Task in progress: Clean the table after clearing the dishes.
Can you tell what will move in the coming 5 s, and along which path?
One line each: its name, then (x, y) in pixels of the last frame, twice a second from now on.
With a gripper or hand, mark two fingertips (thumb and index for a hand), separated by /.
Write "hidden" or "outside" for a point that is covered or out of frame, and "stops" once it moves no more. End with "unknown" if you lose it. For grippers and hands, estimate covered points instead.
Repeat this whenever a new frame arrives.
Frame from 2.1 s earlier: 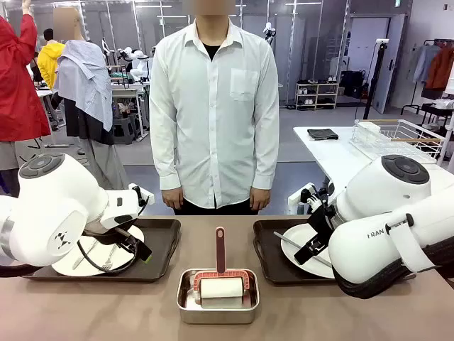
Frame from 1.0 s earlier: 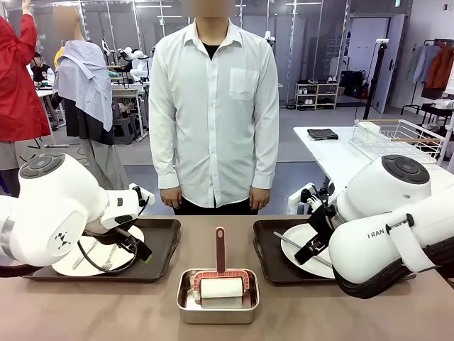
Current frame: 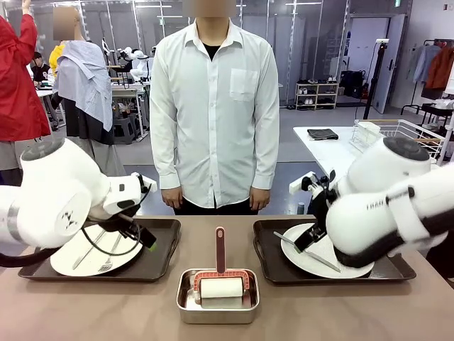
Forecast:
dark brown tray: (101, 249) (101, 249) (101, 249) (101, 249) (101, 249) (101, 249) (101, 249) (120, 237) (156, 218) (219, 189) (283, 160)
white plate: (97, 249) (97, 249) (97, 249) (97, 249) (97, 249) (97, 249) (97, 249) (114, 237) (150, 218) (214, 190) (281, 161)
silver knife: (93, 245) (93, 245) (93, 245) (93, 245) (93, 245) (93, 245) (93, 245) (109, 233) (144, 215) (208, 189) (279, 162)
silver fork: (112, 251) (112, 251) (112, 251) (112, 251) (112, 251) (112, 251) (112, 251) (128, 240) (162, 220) (225, 187) (287, 158)
hand on the left: (182, 203)/(178, 209) (182, 203)/(178, 209) (182, 203)/(178, 209) (171, 204)/(168, 209) (155, 203)/(152, 209) (138, 209)/(134, 214) (93, 207)/(83, 211) (95, 208)/(85, 211) (114, 203)/(106, 207) (169, 187)/(164, 193) (259, 168)/(254, 173)
hand on the right: (250, 204)/(254, 210) (250, 204)/(254, 210) (250, 205)/(254, 210) (240, 205)/(243, 210) (224, 206)/(228, 212) (201, 207)/(203, 215) (175, 227)/(182, 237) (185, 217)/(192, 224) (204, 200)/(212, 203) (240, 171)/(245, 171) (274, 147)/(274, 149)
robot's left gripper: (152, 247)/(129, 234) (132, 210)/(114, 208) (38, 193)/(24, 207) outside outside stops
robot's right gripper: (322, 234)/(299, 249) (338, 209)/(318, 210) (426, 207)/(410, 191) outside outside stops

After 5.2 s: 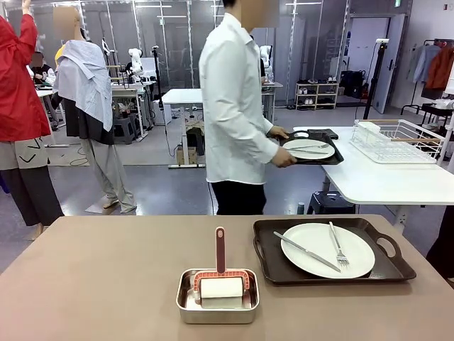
dark brown tray: (309, 148) (324, 149) (339, 149) stops
white plate: (308, 149) (324, 150) (339, 150) stops
silver knife: (307, 151) (323, 152) (338, 151) stops
silver fork: (311, 146) (325, 147) (338, 147) (339, 147) (339, 147) (336, 143) (336, 127) (343, 105) (343, 99) (339, 104) (357, 107)
dark grey cloth: (323, 134) (323, 134) (323, 134) (323, 134) (319, 132) (322, 116) (331, 107) (345, 106) (344, 101) (337, 104) hidden
hand on the left: (296, 160)/(290, 165) (322, 157)/(316, 163) (340, 153)/(335, 161) (338, 153)/(333, 160) (340, 142)/(336, 147) (338, 139)/(334, 144) (339, 125)/(335, 131) (342, 108)/(340, 115) (342, 108)/(340, 115) (339, 107)/(337, 113) (356, 107)/(356, 112)
hand on the right: (287, 137)/(285, 140) outside outside outside outside outside outside (339, 98)/(344, 101) (340, 95)/(347, 96) outside outside
robot's left gripper: outside outside outside (73, 169)/(62, 175) (147, 202)/(145, 192) (155, 207)/(153, 196) (161, 209)/(160, 197) (209, 205)/(207, 196) (219, 216)/(217, 210) (220, 228)/(218, 222) (224, 244)/(222, 238)

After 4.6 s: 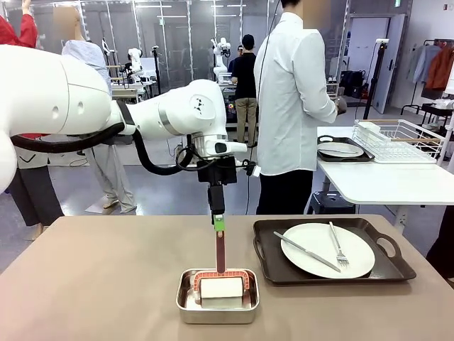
silver knife: (338, 151) (338, 151) (338, 151) (338, 151) (333, 148) hidden hidden (345, 102) (343, 102) (367, 98) (371, 121)
silver fork: (339, 107) (361, 107) (371, 121) hidden hidden hidden hidden hidden hidden hidden hidden
pink lint roller: (221, 271) (221, 272) (221, 275) (221, 277) (222, 276) (202, 211) (180, 215) (160, 240) (159, 243) stops
dark grey cloth: (336, 107) hidden hidden (325, 114) (329, 117) (336, 113) (338, 111) (338, 110) hidden hidden (317, 115)
hand on the left: (338, 106)/(337, 112) (361, 107)/(361, 112) (374, 116)/(374, 122) (351, 142)/(345, 146) (341, 145)/(333, 148) (338, 116)/(335, 123) (339, 107)/(337, 115) (340, 105)/(339, 112) (342, 106)/(341, 112) (366, 103)/(367, 108) (374, 117)/(373, 124)
robot's left gripper: (221, 230)/(219, 224) (223, 250)/(221, 243) (222, 263)/(221, 259) (224, 263)/(223, 260) (224, 261)/(223, 259) (207, 193)/(205, 192) (143, 207)/(139, 209) (151, 230)/(146, 232) (150, 228)/(145, 230) (157, 228)/(152, 232) (154, 230)/(149, 234)

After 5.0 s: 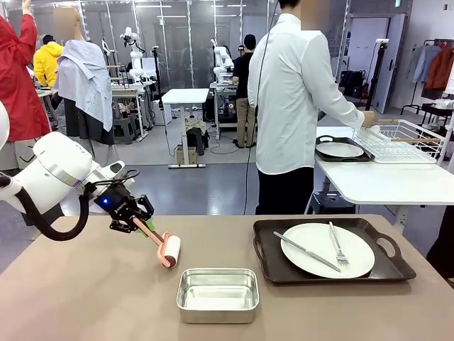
white plate: (340, 149) (340, 149) (337, 143) (337, 134) (341, 133) (342, 132) (343, 131) (393, 117) (413, 115) (414, 121) (415, 127)
pink lint roller: (160, 244) (146, 244) (122, 243) (92, 240) (74, 236) (69, 222) (65, 209) (65, 213) (90, 207) (132, 196) (168, 193)
dark grey cloth: (317, 115) (321, 117) (331, 123) (337, 125) (342, 123) (347, 124) (353, 124) (337, 124) (326, 124) (320, 125) (316, 127)
hand on the left: (374, 117)/(373, 124) (351, 151)/(350, 156) (347, 144)/(344, 151) (341, 129)/(339, 137) (343, 130)/(340, 137) (342, 128)/(340, 135) (342, 126)/(340, 134) (385, 114)/(383, 122) (408, 110)/(407, 118) (419, 112)/(419, 119) (410, 121)/(411, 127)
hand on the right: outside outside outside outside (334, 115)/(339, 117) (338, 117)/(345, 119) (343, 118)/(350, 120) outside outside outside outside
robot's left gripper: (154, 230)/(149, 234) (139, 231)/(134, 235) (115, 230)/(110, 233) (87, 226)/(81, 228) (69, 224)/(62, 224) (64, 213)/(57, 213) (66, 195)/(58, 194) (67, 201)/(59, 201) (67, 200)/(60, 200) (114, 166)/(110, 162) (176, 185)/(176, 181)

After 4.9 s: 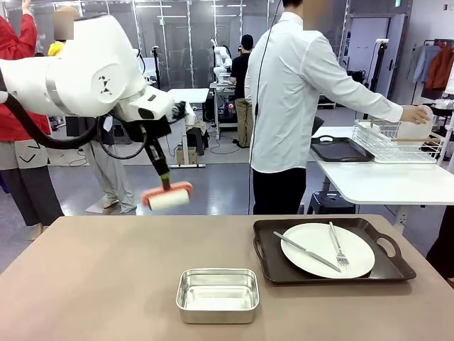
pink lint roller: (166, 186) (178, 219) (181, 232) (201, 252) (212, 264) (220, 274) stops
dark grey cloth: (315, 126) (323, 131) stops
hand on the left: (427, 113)/(429, 119) (341, 154)/(337, 159) (297, 174)/(288, 180) (311, 170)/(304, 176) (298, 175)/(292, 180) (279, 181)/(273, 186) (200, 194)/(196, 199) (187, 192)/(184, 197) (186, 195)/(184, 201) (184, 202)/(181, 207) (182, 208)/(178, 214)
hand on the right: outside (317, 128)/(321, 126) (312, 133)/(318, 131) (311, 133)/(317, 135) (306, 136)/(312, 136) (298, 141)/(305, 140) (274, 169)/(278, 173) (259, 192)/(261, 198) (257, 200)/(259, 205) (256, 205)/(259, 210) (256, 210)/(260, 215)
robot's left gripper: (168, 177)/(166, 172) (181, 215)/(182, 210) (183, 218)/(184, 213) (204, 237)/(205, 232) (226, 255)/(227, 250) (225, 262)/(225, 258) (217, 261)/(219, 249) (216, 259)/(218, 242) (215, 252)/(217, 234) stops

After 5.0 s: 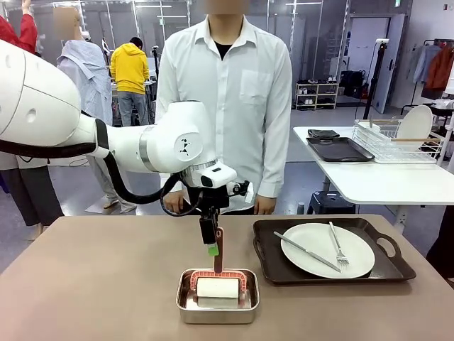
dark brown tray: (331, 251) (331, 251) (331, 251) (331, 251) (331, 251) (331, 251) (331, 251) (317, 241) (295, 223) (296, 194) (315, 161)
white plate: (328, 250) (328, 250) (328, 250) (328, 250) (328, 250) (328, 250) (328, 250) (316, 241) (298, 222) (300, 192) (318, 159)
silver knife: (307, 251) (307, 251) (307, 251) (307, 251) (307, 251) (307, 251) (307, 251) (299, 243) (286, 225) (293, 196) (317, 162)
silver fork: (338, 244) (338, 244) (338, 244) (338, 244) (338, 244) (338, 244) (338, 244) (326, 234) (305, 215) (304, 186) (319, 156)
hand on the left: (182, 208)/(178, 214) (177, 209)/(173, 215) (172, 210)/(168, 216) (172, 210)/(168, 216) (181, 209)/(181, 215) (223, 206)/(222, 214) (252, 221)/(247, 231) (247, 223)/(242, 233) (233, 213)/(231, 224) (247, 196)/(244, 203) (290, 170)/(284, 175)
hand on the right: (256, 210)/(260, 215) (252, 210)/(256, 215) (248, 210)/(252, 216) (248, 210)/(251, 215) (249, 208)/(253, 214) (310, 204)/(317, 210) (363, 219)/(371, 226) (347, 215)/(356, 218) (309, 197)/(317, 197) (291, 171)/(296, 171) (294, 148)/(297, 148)
robot's left gripper: (215, 253)/(217, 235) (154, 202)/(153, 188) (49, 200)/(36, 193) outside outside outside outside stops

